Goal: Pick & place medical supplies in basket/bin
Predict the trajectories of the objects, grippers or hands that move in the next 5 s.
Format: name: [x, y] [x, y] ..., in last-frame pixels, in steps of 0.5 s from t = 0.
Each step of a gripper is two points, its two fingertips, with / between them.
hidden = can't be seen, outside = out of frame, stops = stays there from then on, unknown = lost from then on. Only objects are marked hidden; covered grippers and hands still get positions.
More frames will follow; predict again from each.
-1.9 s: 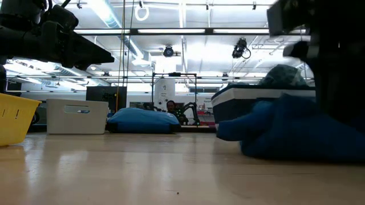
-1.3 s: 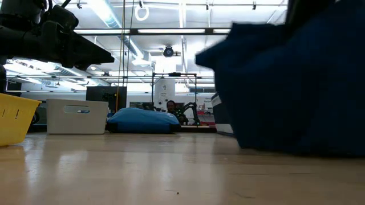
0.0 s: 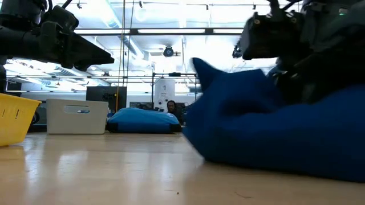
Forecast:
dark blue cloth garment: [288, 126] [283, 123] [273, 88] [254, 68] [245, 56] [244, 52] [256, 77] [257, 101] hidden hidden hidden
light blue patterned gown: hidden hidden hidden hidden hidden [283, 83] [287, 84] [293, 91] hidden hidden [287, 88]
robot's right gripper: [308, 168]/[286, 159] [291, 154]/[290, 154] [259, 51]/[259, 51] [241, 29]/[240, 28] [218, 11]/[218, 10] [228, 21]/[228, 20] [245, 60]/[245, 60] [268, 120]/[268, 120] [271, 126]/[270, 125] [275, 127]/[272, 122] [246, 101]/[245, 97]

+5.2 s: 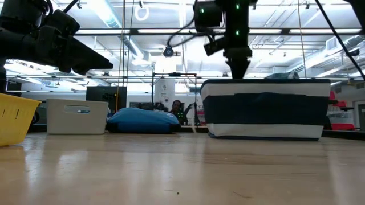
robot's right gripper: [237, 88]/[236, 85] [210, 69]/[210, 69] [156, 28]/[159, 32] outside outside outside outside outside outside outside outside

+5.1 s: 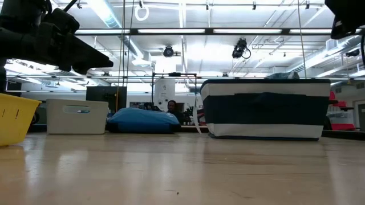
robot's left gripper: [113, 63]/[109, 58] [113, 62]/[109, 58] [113, 62]/[109, 58] [114, 63]/[110, 58] [114, 63]/[110, 58] [114, 62]/[110, 58] [113, 52]/[107, 47] [99, 55]/[93, 52] [83, 24]/[69, 16] [94, 39]/[86, 34] [97, 43]/[90, 37]
robot's right gripper: outside outside outside outside [314, 17]/[301, 23] [313, 47]/[300, 51] [312, 52]/[299, 56] [313, 51]/[300, 56] [313, 51]/[300, 56] [308, 52]/[297, 57] [306, 53]/[295, 57]

